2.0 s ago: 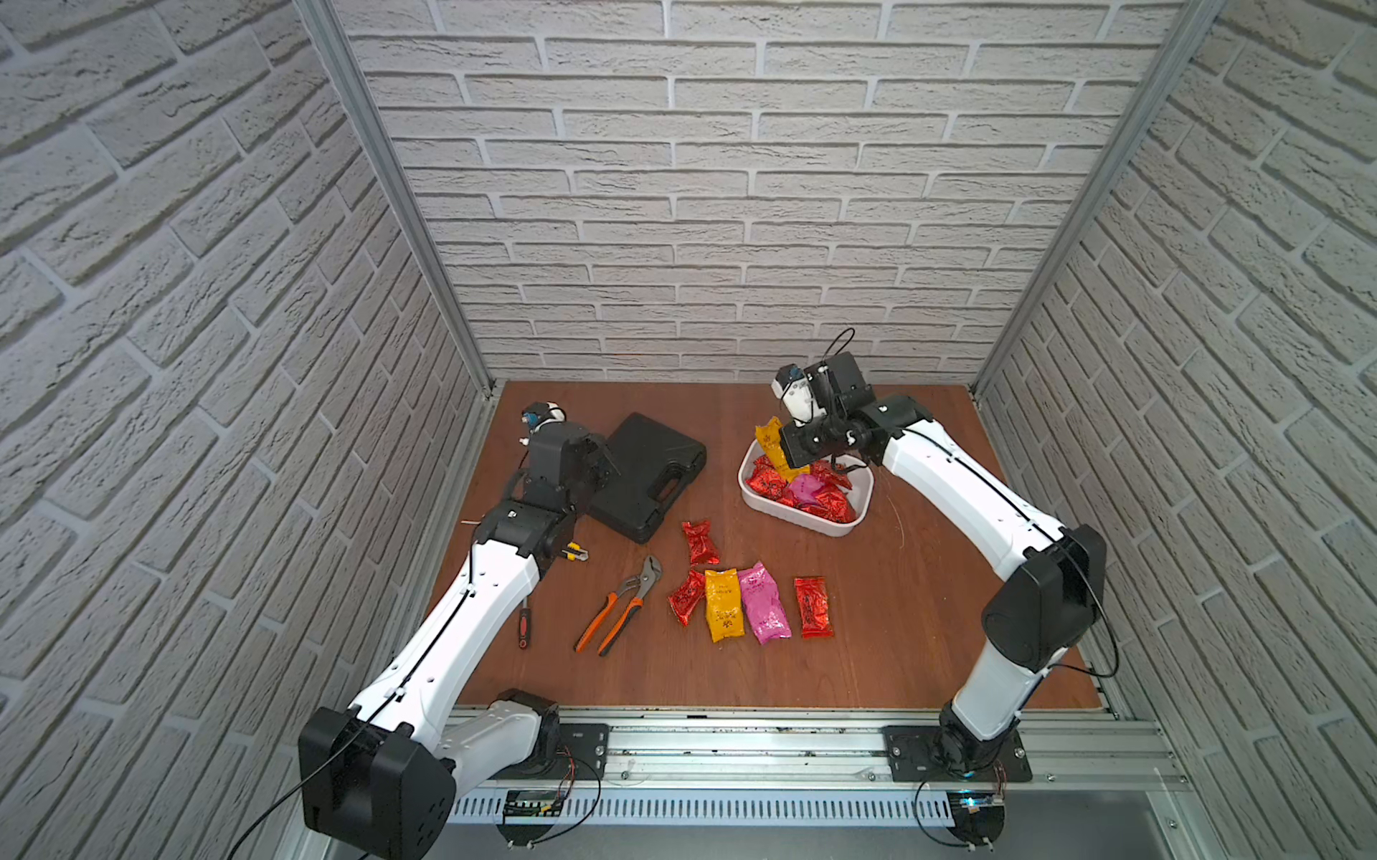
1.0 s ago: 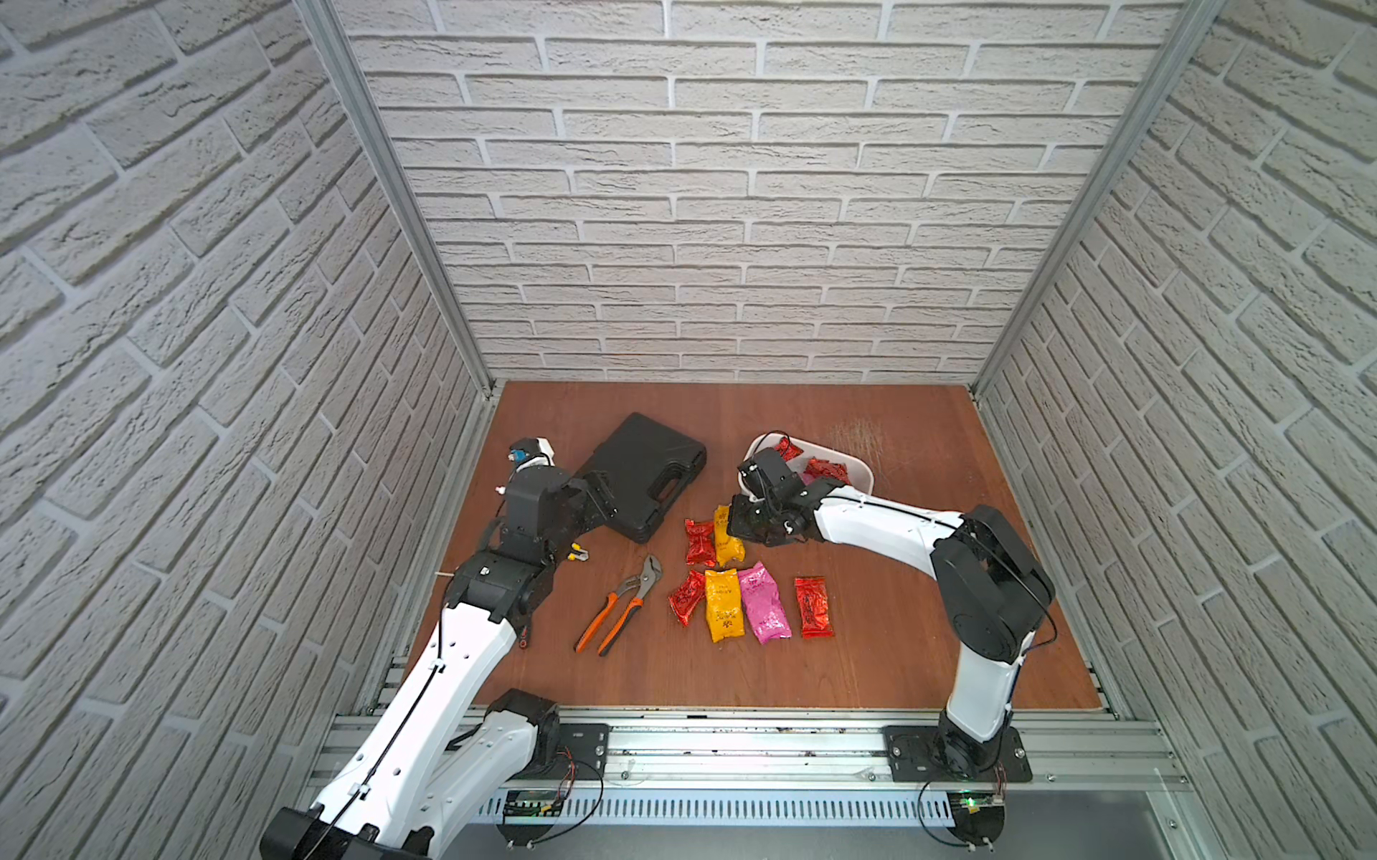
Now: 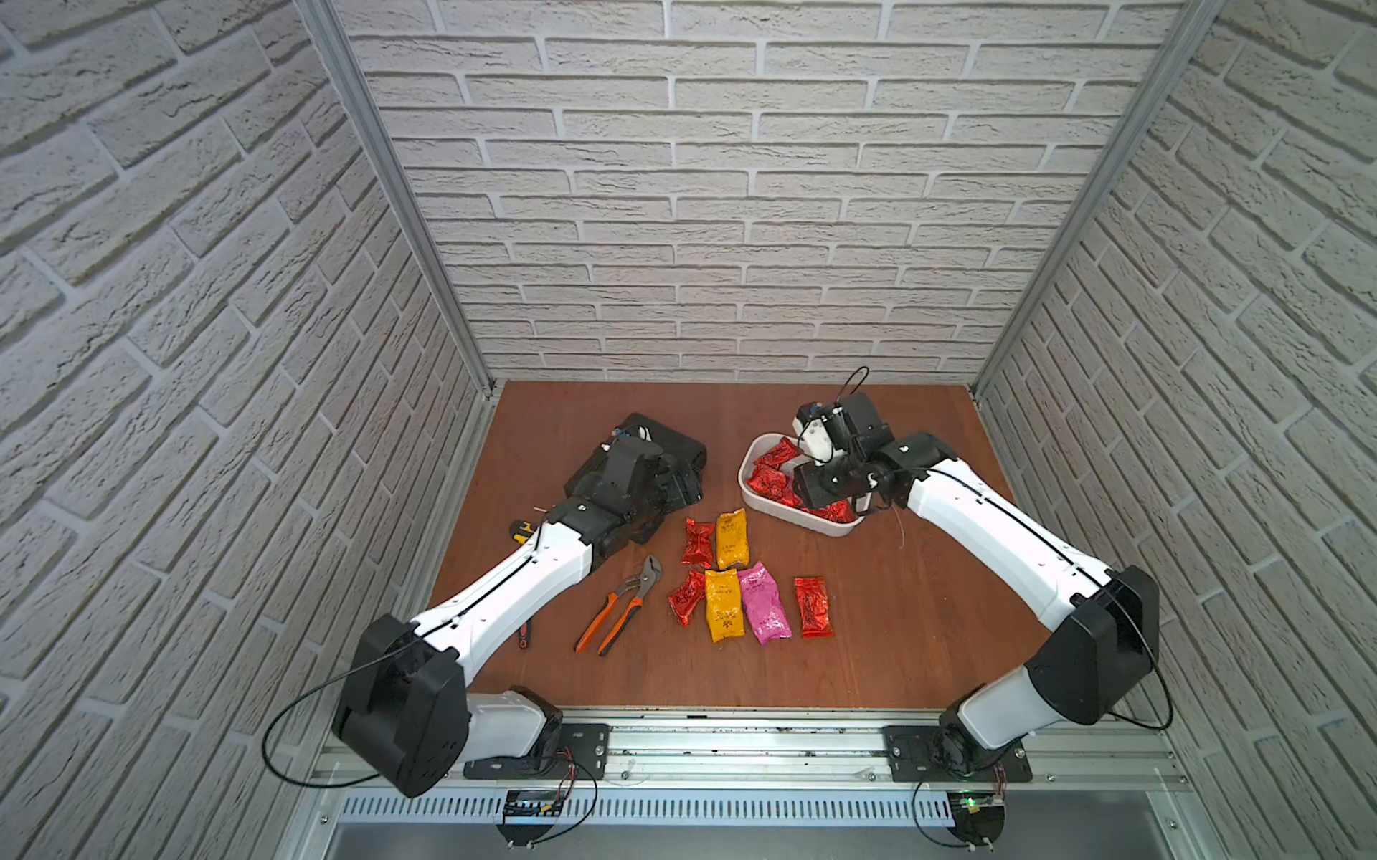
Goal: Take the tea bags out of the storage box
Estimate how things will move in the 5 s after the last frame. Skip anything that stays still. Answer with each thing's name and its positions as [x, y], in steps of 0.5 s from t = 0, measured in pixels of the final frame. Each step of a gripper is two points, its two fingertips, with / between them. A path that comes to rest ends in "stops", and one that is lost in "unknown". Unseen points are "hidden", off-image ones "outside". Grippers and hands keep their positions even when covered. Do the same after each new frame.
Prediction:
red tea bag: hidden [833, 479] [833, 479] [836, 474] [844, 473] [846, 473] [844, 471] [803, 510] [777, 532] [767, 538] [766, 540]
red tea bag: [779, 454] [779, 454] [779, 454] [791, 448] [803, 444] stops
robot's left gripper: [658, 493]/[699, 475] [711, 492]/[737, 472] [732, 494]/[748, 478] [746, 479]/[754, 472] [756, 464]/[772, 454] [733, 438]/[756, 425] [716, 449]/[739, 435] [707, 465]/[728, 449] [689, 483]/[710, 466] [688, 501]/[710, 484] [740, 487]/[762, 474]
robot's right gripper: [795, 488]/[818, 480] [828, 485]/[853, 476] [829, 484]/[854, 476] [840, 484]/[864, 478] [849, 467]/[873, 462] [833, 473]/[853, 469] [845, 471]/[846, 471] [838, 482]/[840, 481] [771, 535]/[772, 535] [750, 537]/[771, 530] [809, 485]/[836, 473]

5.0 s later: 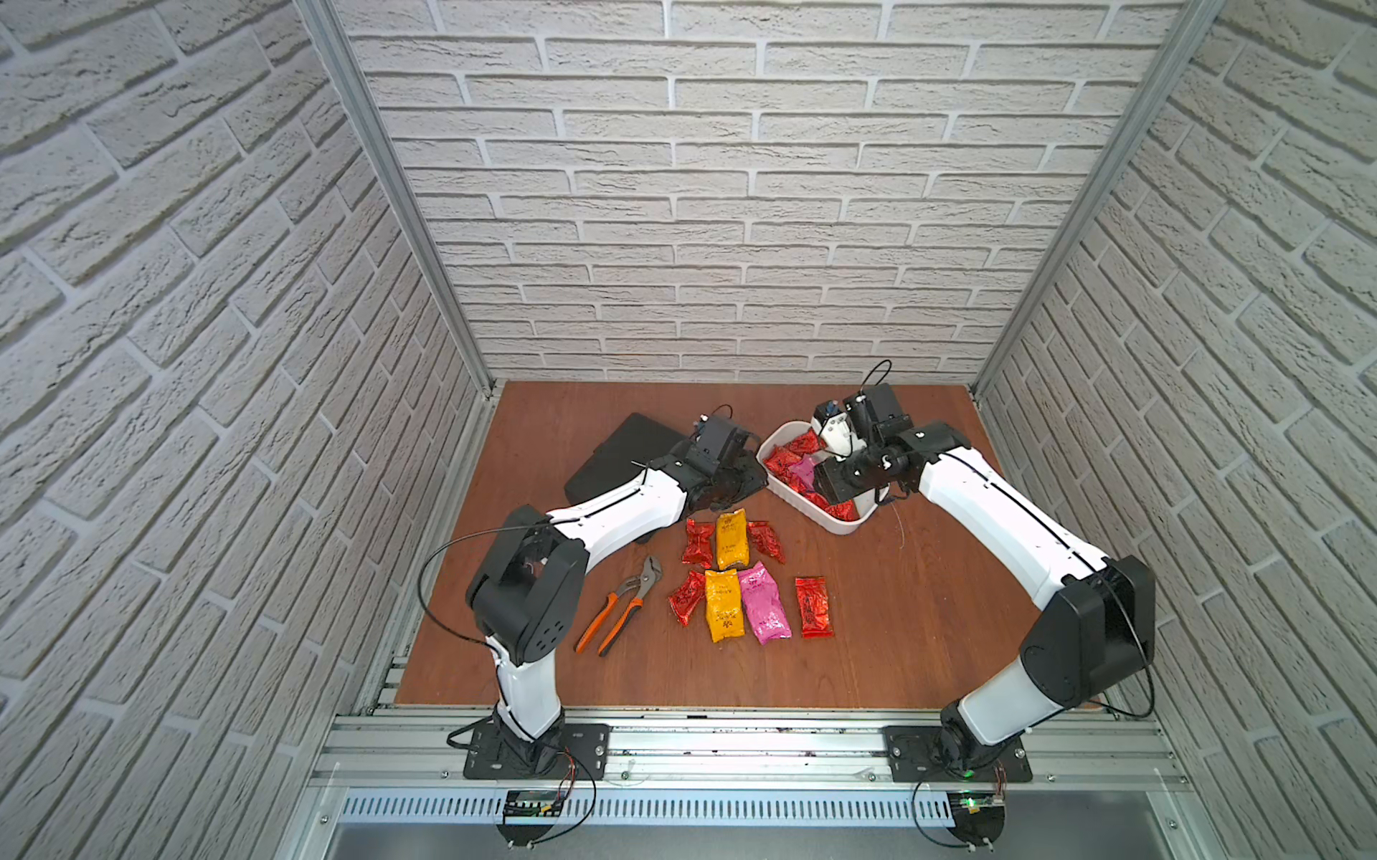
red tea bag: [820, 497] [821, 497] [822, 495] [823, 493] [827, 498] [826, 523] [798, 552] stops
robot's left gripper: [743, 488]/[766, 474] [761, 483]/[780, 468] [754, 487]/[769, 472] [752, 482]/[767, 468] [752, 481]/[767, 466] [739, 479]/[755, 465] [710, 488]/[727, 474] [708, 496]/[727, 483] [750, 486]/[775, 473] [755, 488]/[776, 475] [761, 483]/[774, 475]
robot's right gripper: [815, 487]/[841, 475] [814, 487]/[828, 480] [809, 499]/[819, 493] [808, 496]/[809, 496] [820, 478]/[821, 478] [821, 517]/[822, 517] [791, 527]/[792, 527] [776, 529]/[794, 524] [833, 494]/[857, 491] [852, 505]/[877, 504] [855, 509]/[878, 508]

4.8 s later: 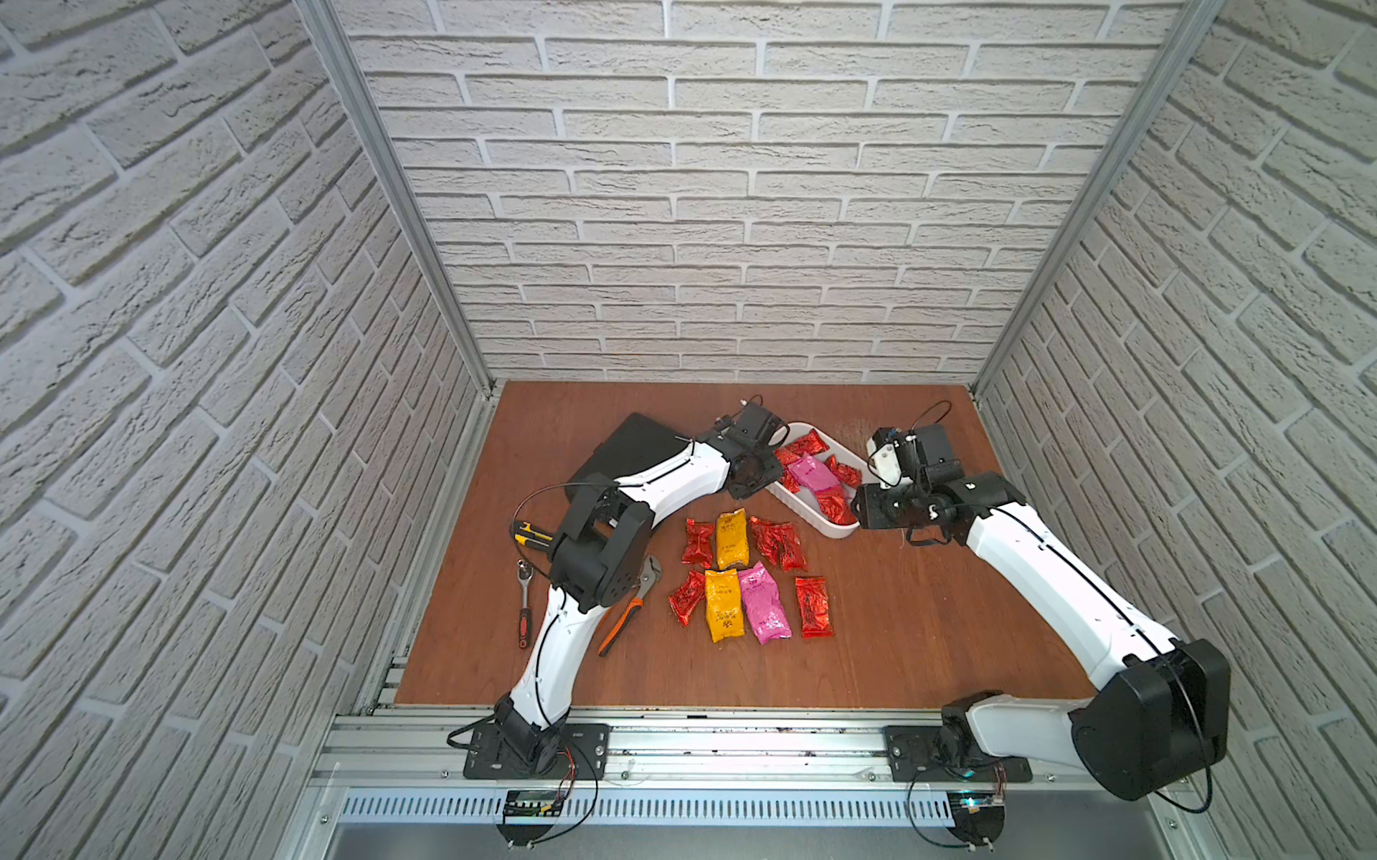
white storage box: [822, 479] [825, 479] [835, 486] [843, 503] stops
pink tea bag: [813, 475] [817, 474] [829, 481] [839, 501] stops
red tea bag: [833, 507] [835, 507] [837, 514] [833, 531] [833, 531] [839, 527] [825, 504] [767, 481] [740, 489] stops
red tea bag: [788, 469] [792, 467] [804, 472] [811, 488] stops
red tea bag: [809, 445] [813, 444] [821, 451] [824, 467] [824, 467] [825, 467] [826, 467] [826, 467] hidden hidden [826, 467]
red tea bag: [846, 473] [849, 473] [859, 486] [865, 512] hidden hidden hidden [872, 517] stops
robot's left gripper: [758, 484]/[775, 473] [769, 475]/[777, 470] [787, 479]/[793, 476] [797, 482]/[810, 478] [770, 460]/[791, 454] [725, 476]/[746, 469] [699, 468]/[719, 460] [666, 480]/[687, 469] [657, 488]/[677, 476] [696, 481]/[716, 472] [766, 495]/[786, 486]
robot's right gripper: [853, 508]/[877, 507] [855, 510]/[878, 510] [862, 510]/[886, 510] [858, 519]/[883, 521] [835, 529]/[856, 532] [839, 533]/[842, 534] [845, 500]/[847, 500] [765, 477]/[767, 477] [738, 494]/[743, 494] [767, 464]/[786, 465] [833, 508]/[853, 517]

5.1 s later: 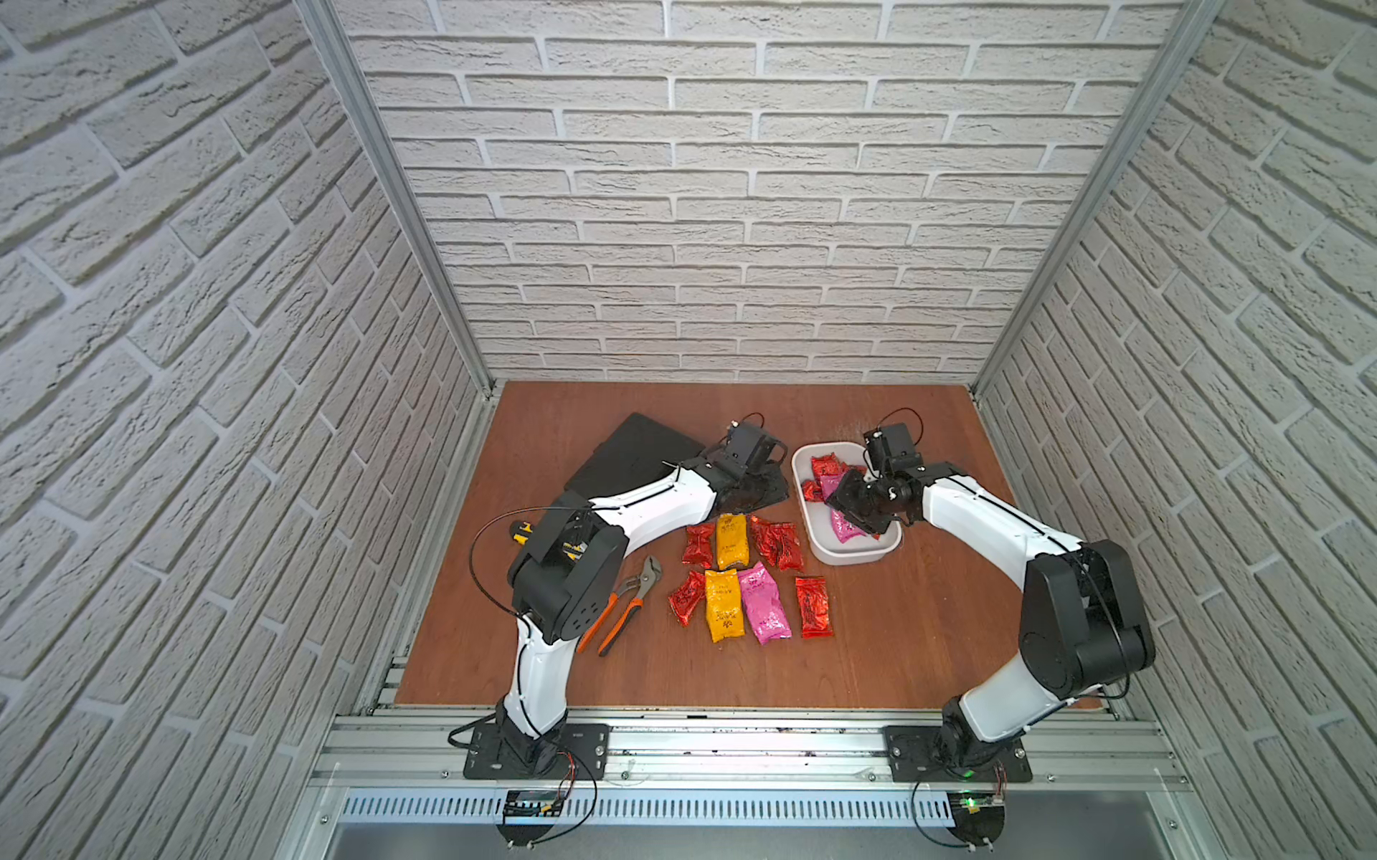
red tea bag: [813, 490] [813, 490] [809, 486] [819, 507] [827, 525] [828, 529] [830, 531] [834, 530] [819, 512] [780, 499] [762, 500]
robot's left gripper: [767, 495]/[788, 486] [763, 490]/[783, 481] [758, 489]/[779, 481] [752, 490]/[772, 482] [754, 489]/[775, 480] [766, 490]/[787, 481] [773, 500]/[794, 490] [767, 499]/[788, 488] [739, 491]/[760, 480] [681, 487]/[702, 473] [677, 492]/[698, 477]
robot's right gripper: [827, 502]/[845, 516] [812, 486]/[823, 508] [808, 490]/[809, 493] [819, 487]/[819, 488] [833, 496]/[834, 497] [822, 499]/[844, 503] [823, 530]/[844, 528] [831, 535]/[832, 535] [833, 502]/[834, 503] [773, 490]/[774, 491] [762, 490]/[768, 492]

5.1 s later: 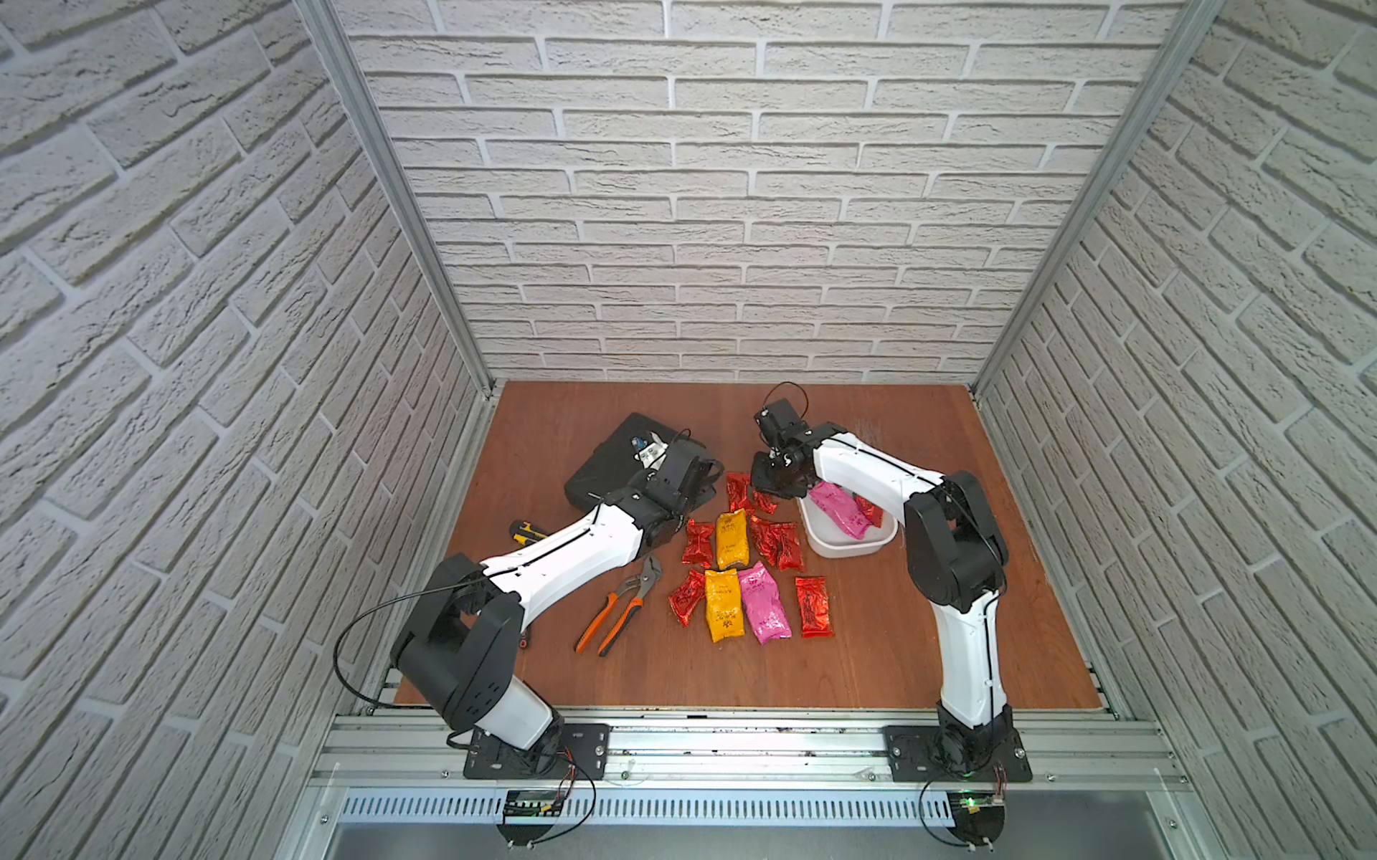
pink tea bag: [839, 510] [839, 510] [844, 513] [842, 512] [834, 494] [779, 486] [722, 484] [709, 496] [708, 499] hidden hidden
robot's left gripper: [680, 490]/[700, 475] [729, 487]/[753, 475] [770, 504]/[795, 492] [759, 506]/[783, 494] [749, 494]/[773, 482] [691, 476]/[716, 462] [633, 507]/[659, 489] [636, 512]/[663, 495] [703, 481]/[730, 470] [769, 485]/[795, 477] [780, 491]/[806, 483]
robot's right gripper: [759, 486]/[770, 488] [802, 462]/[830, 460] [824, 515]/[856, 508] [834, 513]/[845, 510] [838, 497]/[839, 497] [786, 492]/[787, 492] [717, 481]/[717, 482] [704, 478]/[716, 484] [787, 446]/[799, 446] [833, 471]/[854, 471] [827, 465]/[849, 466]

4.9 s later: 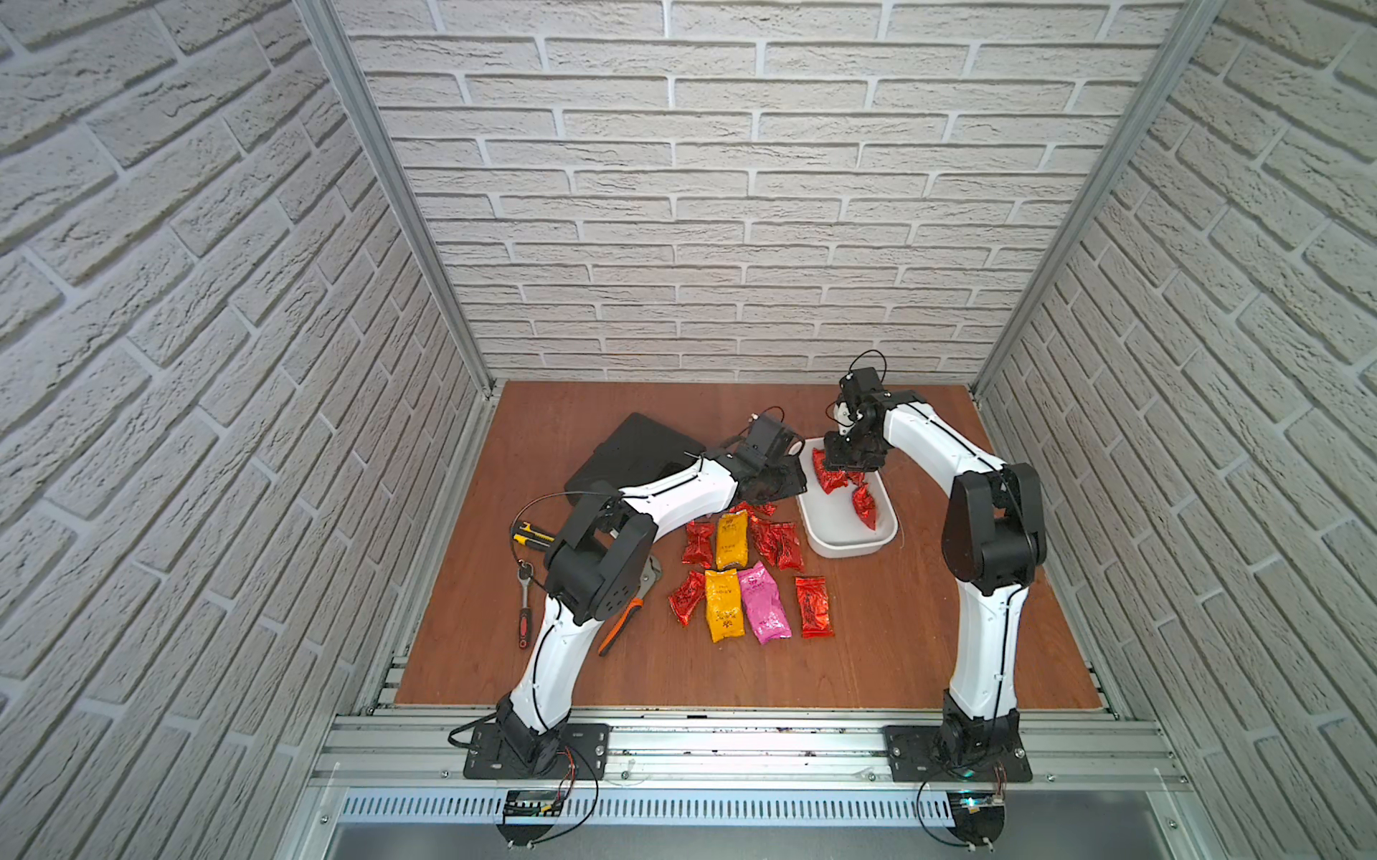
red tea bag: [826, 471] [826, 471] [844, 495] [874, 536] [870, 609] stops
red tea bag: [865, 505] [865, 505] [858, 510] [847, 519] [851, 524] [851, 523] [849, 523] [849, 519] [873, 519] [902, 590] [904, 621]
robot's right gripper: [828, 466]/[850, 467] [826, 464]/[843, 465] [832, 460]/[834, 460] [872, 510]/[874, 511] [873, 613]/[875, 614] [879, 563]/[912, 578] [845, 507]/[870, 512] [841, 519]/[851, 520] [872, 500]/[873, 500] [923, 602]/[924, 603] [912, 584]/[929, 595]

